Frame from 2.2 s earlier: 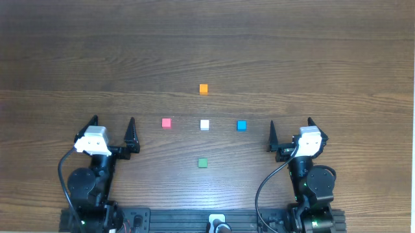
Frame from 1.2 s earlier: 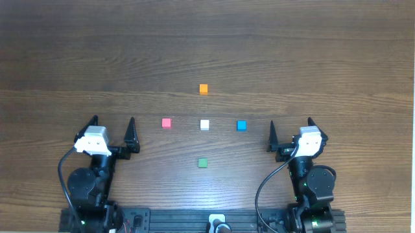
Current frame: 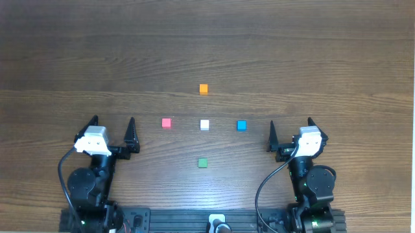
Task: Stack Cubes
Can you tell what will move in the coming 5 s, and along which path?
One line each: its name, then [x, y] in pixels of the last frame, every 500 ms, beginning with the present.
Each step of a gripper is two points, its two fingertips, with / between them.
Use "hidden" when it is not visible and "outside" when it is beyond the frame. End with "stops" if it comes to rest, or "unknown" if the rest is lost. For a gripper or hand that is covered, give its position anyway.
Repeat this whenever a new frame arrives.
robot's left gripper: [98, 117]/[132, 119] [108, 115]/[139, 115] [144, 112]/[173, 112] [154, 129]/[183, 130] [150, 123]/[179, 123] [150, 122]/[178, 122] [159, 123]/[174, 123] [162, 124]/[173, 123] [165, 123]/[171, 123] [178, 115]/[184, 114] [205, 114]/[212, 114]

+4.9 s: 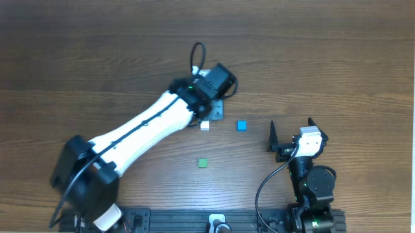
robot's left gripper: [204, 110]/[211, 110] [204, 118]/[210, 118] [202, 121]/[209, 121] [204, 123]/[210, 123] [203, 121]/[209, 120] [203, 121]/[209, 120] [203, 122]/[209, 121] [203, 122]/[209, 121] [204, 123]/[210, 122] [202, 124]/[208, 123] [196, 124]/[213, 123]

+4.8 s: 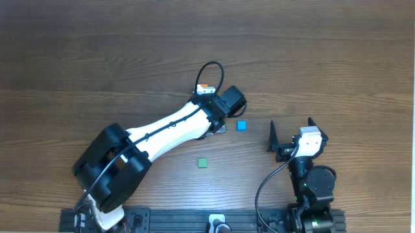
robot's left gripper: [199, 124]/[211, 123] [192, 124]/[216, 122] [194, 80]/[221, 76] [197, 88]/[219, 87] [194, 88]/[213, 86] [197, 91]/[211, 90] [201, 90]/[207, 90] [201, 94]/[207, 94] [208, 112]/[215, 112] [203, 119]/[209, 119] [203, 119]/[209, 119]

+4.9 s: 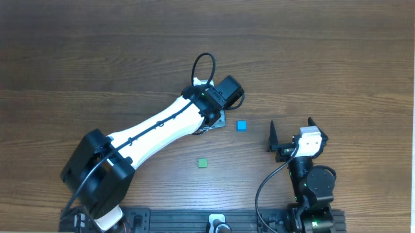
robot's left gripper: [203, 119]/[209, 119] [203, 119]/[209, 119] [201, 121]/[207, 121] [200, 121]/[209, 121] [191, 122]/[220, 118] [159, 81]/[191, 71] [95, 75]/[129, 68] [89, 108]/[123, 107] [94, 110]/[130, 113] [98, 115]/[133, 119] [98, 116]/[133, 120]

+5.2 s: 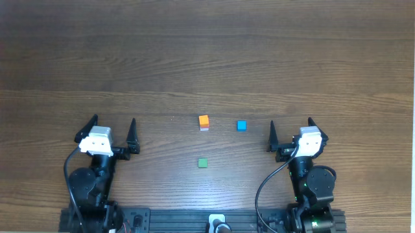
robot's right gripper: [273, 123]/[307, 119] [267, 122]/[301, 115] [248, 130]/[271, 119] [221, 136]/[247, 130] [189, 163]/[218, 156] [194, 168]/[224, 166] [190, 164]/[217, 164] [191, 164]/[217, 164] [193, 167]/[214, 166] [197, 167]/[209, 166] [198, 166]/[206, 166]

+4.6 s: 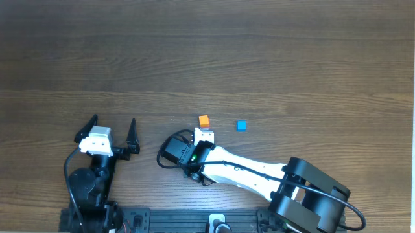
robot's right gripper: [197, 166]/[209, 166] [199, 166]/[205, 166] [206, 166]/[209, 166] [206, 118]/[210, 118] [201, 119]/[205, 119] [202, 119]/[206, 119] [202, 120]/[206, 120] [201, 119]/[205, 119] [202, 121]/[205, 120] [198, 121]/[209, 120] [188, 120]/[218, 117]

